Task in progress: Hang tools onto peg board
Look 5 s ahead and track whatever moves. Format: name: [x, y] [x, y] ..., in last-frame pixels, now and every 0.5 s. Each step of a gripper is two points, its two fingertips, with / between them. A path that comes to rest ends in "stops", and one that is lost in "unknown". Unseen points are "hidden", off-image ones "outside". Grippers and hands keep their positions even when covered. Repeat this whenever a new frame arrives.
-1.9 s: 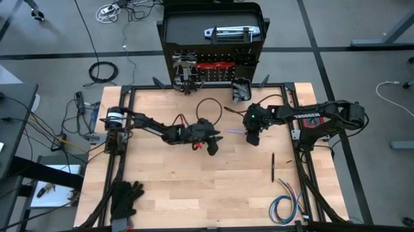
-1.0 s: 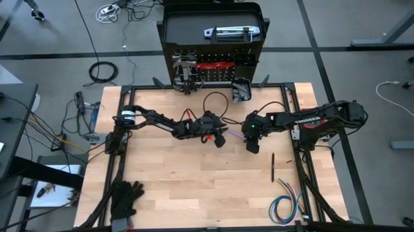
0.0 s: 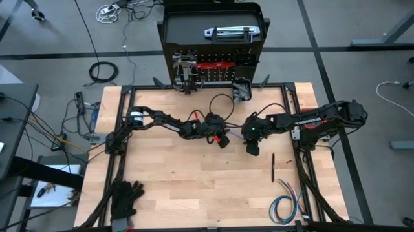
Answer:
purple pen: [238, 135] [238, 135] [237, 133] [236, 131] [235, 131] [236, 134] [236, 135] [236, 134] [238, 127] stops
robot's left gripper: [227, 127]/[229, 130] [226, 128]/[228, 130] [226, 130]/[227, 132] [226, 131]/[227, 134] [227, 134]/[227, 134] [225, 137]/[225, 137] [225, 137]/[225, 137] [225, 135]/[225, 136] [227, 129]/[228, 132] [227, 125]/[228, 128] [231, 119]/[233, 129]
robot's right gripper: [243, 144]/[244, 140] [244, 141]/[245, 137] [245, 139]/[246, 134] [243, 137]/[244, 133] [245, 137]/[246, 133] [248, 135]/[249, 128] [243, 137]/[244, 130] [244, 136]/[244, 134] [246, 133]/[246, 132] [240, 132]/[241, 130] [236, 132]/[237, 131]

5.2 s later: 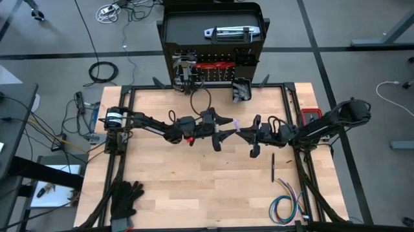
purple pen: [237, 126] [232, 124] [233, 125] [234, 127] [234, 128] [235, 127] [242, 119] [253, 107] [257, 77] [251, 64] [248, 64]
robot's left gripper: [234, 120]/[236, 129] [238, 122]/[239, 127] [238, 126]/[238, 127] [235, 128]/[235, 129] [240, 131]/[240, 132] [241, 130]/[241, 131] [241, 128]/[241, 132] [233, 120]/[236, 130] [232, 131]/[235, 141] stops
robot's right gripper: [236, 132]/[236, 130] [232, 133]/[233, 131] [232, 137]/[233, 132] [238, 134]/[239, 127] [231, 130]/[232, 122] [231, 127]/[231, 125] [231, 127]/[231, 125] [242, 111]/[243, 109] [257, 74]/[259, 72] [245, 57]/[247, 55] [247, 61]/[253, 55]

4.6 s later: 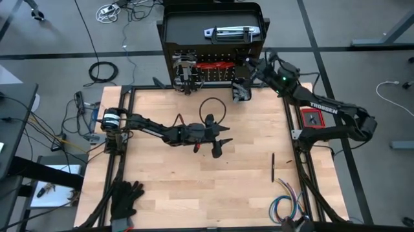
black pen: [273, 168] [273, 168] [273, 168] [273, 168] [274, 166] [275, 164] [266, 164] [261, 162] stops
robot's left gripper: [230, 129]/[232, 138] [230, 130]/[232, 139] [230, 130]/[232, 139] [230, 127]/[232, 136] [230, 127]/[232, 136] [229, 127]/[232, 137] [231, 134]/[232, 144] [232, 139]/[232, 149] [245, 143]/[244, 153] [252, 149]/[251, 154] [253, 152]/[253, 152]
robot's right gripper: [243, 59]/[246, 57] [251, 61]/[258, 55] [258, 115]/[263, 109] [271, 161]/[276, 156] [271, 169]/[276, 164] [273, 163]/[273, 162] [261, 159]/[261, 159] [265, 166]/[267, 163] [271, 169]/[273, 165] stops

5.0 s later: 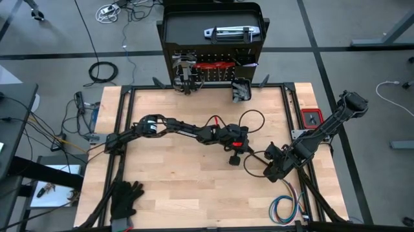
black pen: [260, 159] [260, 159] [260, 159] [263, 162] [265, 162] [265, 159] [256, 152] [250, 149] stops
robot's left gripper: [253, 152]/[253, 152] [253, 152]/[253, 153] [250, 154]/[250, 154] [250, 153]/[250, 153] [249, 141]/[249, 142] [246, 141]/[245, 141] [240, 131]/[240, 131] [234, 132]/[234, 137] [235, 134]/[235, 142] [243, 140]/[243, 145] [243, 147]/[243, 147]
robot's right gripper: [269, 168]/[272, 164] [267, 169]/[270, 165] [269, 169]/[272, 165] [271, 167]/[275, 162] [270, 169]/[275, 164] [270, 163]/[270, 162] [263, 157]/[264, 156] [255, 149]/[255, 149] [257, 155]/[258, 152] [259, 160]/[261, 157] [261, 161]/[262, 158]

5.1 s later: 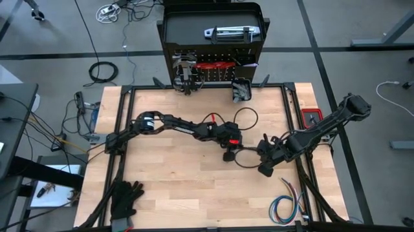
robot's right gripper: [261, 161]/[262, 158] [261, 153]/[264, 149] [258, 154]/[260, 148] [258, 156]/[259, 155] stops

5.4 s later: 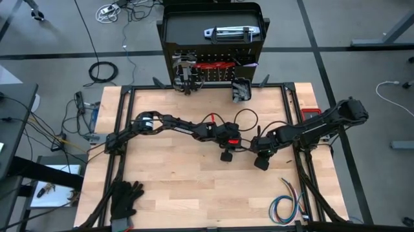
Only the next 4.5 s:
robot's left gripper: [241, 147]/[241, 147] [247, 145]/[245, 154] [249, 149]/[246, 155] [249, 149]/[247, 155] [246, 152]/[246, 152] [247, 152]/[247, 152] [247, 151]/[247, 151] [246, 146]/[245, 153] [247, 145]/[246, 154] [247, 148]/[247, 149]
robot's right gripper: [260, 159]/[260, 158] [260, 162]/[261, 161] [255, 162]/[256, 161] [252, 162]/[252, 161] [251, 162]/[251, 161] [250, 163]/[251, 161] [251, 163]/[251, 163] [254, 160]/[254, 159] [251, 157]/[251, 156] [250, 155]/[251, 153]

